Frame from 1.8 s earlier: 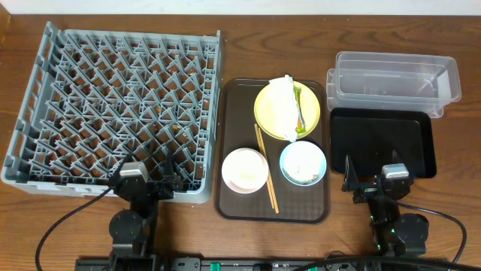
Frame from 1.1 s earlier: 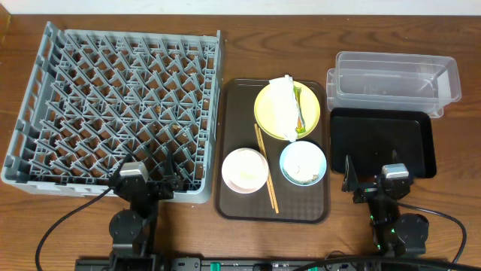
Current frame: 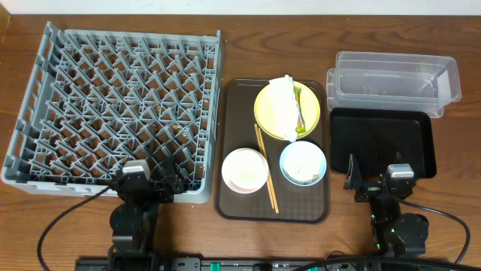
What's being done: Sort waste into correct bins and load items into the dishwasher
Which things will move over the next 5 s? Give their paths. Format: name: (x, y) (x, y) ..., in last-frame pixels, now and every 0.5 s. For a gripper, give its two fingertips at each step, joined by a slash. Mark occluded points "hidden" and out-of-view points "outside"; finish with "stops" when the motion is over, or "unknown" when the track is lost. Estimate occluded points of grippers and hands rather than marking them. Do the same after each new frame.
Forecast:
white paper napkin: (285, 108) (285, 108) (285, 108) (285, 108) (285, 108) (286, 108) (293, 98) (324, 51) (375, 77) (395, 90) (395, 90)
green snack wrapper: (299, 110) (299, 110) (299, 110) (299, 110) (299, 110) (299, 110) (299, 110) hidden (396, 103) stops
robot's right gripper: (353, 154)/(395, 154) (358, 144)/(400, 145) (350, 124)/(392, 120) (340, 109)/(379, 103) (299, 95)/(330, 85) (287, 110)/(304, 108) (294, 118)/(294, 118) (331, 66)/(331, 66) (391, 59)/(401, 79) (345, 61)/(378, 77) (292, 131)/(318, 126)

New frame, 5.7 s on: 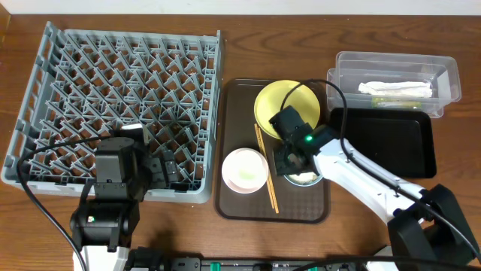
light blue bowl: (303, 163) (303, 163) (303, 165) (307, 152) (320, 131) (347, 128) (361, 133) (372, 136) (390, 136) (408, 136) (408, 135)
leftover rice: (303, 165) (303, 165) (303, 166) (307, 154) (322, 134) (350, 133) (368, 142) (374, 152) (380, 154) (386, 156) (390, 157)
robot's right gripper: (278, 165)/(293, 164) (277, 169)/(285, 168) (283, 168)/(283, 168) (280, 155)/(280, 155) (302, 126)/(302, 126) (337, 115)/(337, 115) (356, 122)/(356, 122) (373, 127)/(373, 127) (400, 124)/(400, 124) (427, 127)/(427, 127) (422, 125)/(422, 125)

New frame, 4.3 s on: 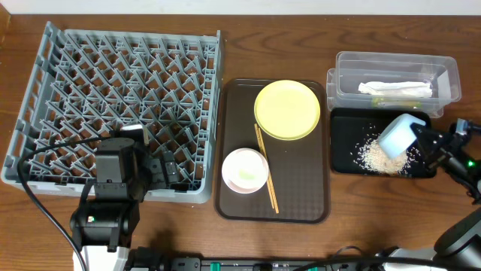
light blue bowl: (401, 135) (419, 138) (392, 131) (373, 133) (358, 127) (330, 112) (290, 112) (279, 112) stops
white cup: (246, 169) (246, 169) (246, 169) (246, 169) (246, 169) (246, 169) (246, 169) (246, 169) (246, 169) (250, 165) (253, 134)
robot's right gripper: (414, 126)/(414, 126) (433, 128)/(433, 128) (398, 125)/(398, 125) (381, 123)/(381, 123) (356, 122)/(356, 122) (308, 98)/(308, 98) (267, 116)/(267, 116) (260, 128)/(268, 124) (255, 133)/(266, 126) (258, 162)/(258, 161) (263, 126)/(263, 126)

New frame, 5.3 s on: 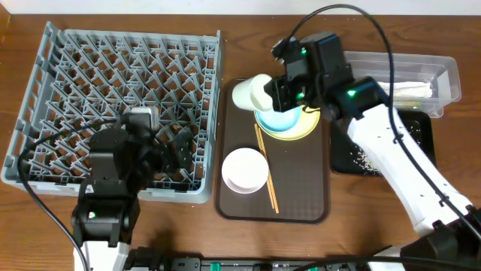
white cup: (253, 93) (233, 103) (225, 120) (223, 125) (226, 124) (228, 123) (228, 122) (227, 122) (213, 116) (165, 118) (131, 136)
robot's left gripper: (157, 130)/(194, 131) (202, 103)/(225, 128) (217, 113)/(231, 149) (218, 114)/(230, 149) (219, 116)/(229, 147) (219, 117)/(229, 148) (219, 117)/(230, 148) (221, 121)/(228, 145) (206, 115)/(217, 134) (152, 142)/(174, 139) (117, 154)/(143, 147)
robot's right gripper: (266, 87)/(266, 87) (240, 96)/(240, 96) (230, 113)/(230, 113) (225, 120)/(225, 120) (227, 118)/(227, 118) (232, 117)/(232, 117) (231, 118)/(231, 118) (231, 119)/(231, 117) (244, 110)/(247, 105) (283, 112)/(301, 110) (333, 106)/(356, 108)

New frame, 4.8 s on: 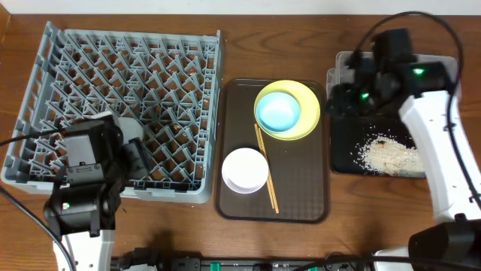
white cup: (126, 133) (138, 139) (145, 144) (143, 148) hidden hidden (143, 148) stops
robot's left gripper: (116, 153)/(142, 145) (134, 157)/(157, 151) (138, 155)/(161, 148) (130, 156)/(166, 146) (124, 131)/(164, 121) (185, 133)/(224, 136) (228, 143)/(262, 156) (247, 173)/(272, 188) (254, 183)/(261, 187) (256, 181)/(261, 184) (261, 177)/(266, 180)
robot's right gripper: (327, 108)/(348, 110) (334, 107)/(356, 109) (334, 108)/(356, 111) (328, 111)/(364, 114) (345, 104)/(383, 112) (364, 103)/(400, 118) stops

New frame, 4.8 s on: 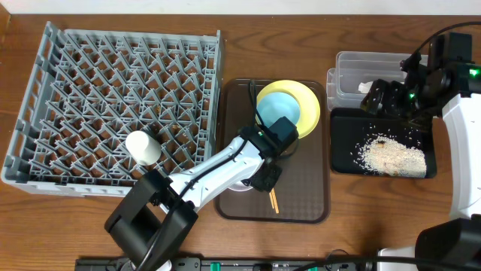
pale pink bowl: (240, 169) (240, 169) (240, 169) (240, 169) (228, 136) (217, 103) (203, 78) (183, 82) (163, 86) (147, 90) (147, 94)
robot's left gripper: (257, 180)/(262, 183) (261, 177)/(267, 180) (259, 178)/(264, 182) (259, 181)/(260, 182) (271, 158)/(272, 159) (251, 111)/(252, 111) (208, 73)/(209, 73) (172, 68)/(172, 68) (152, 73)/(152, 73) (125, 91)/(125, 81) (109, 100)/(110, 82)

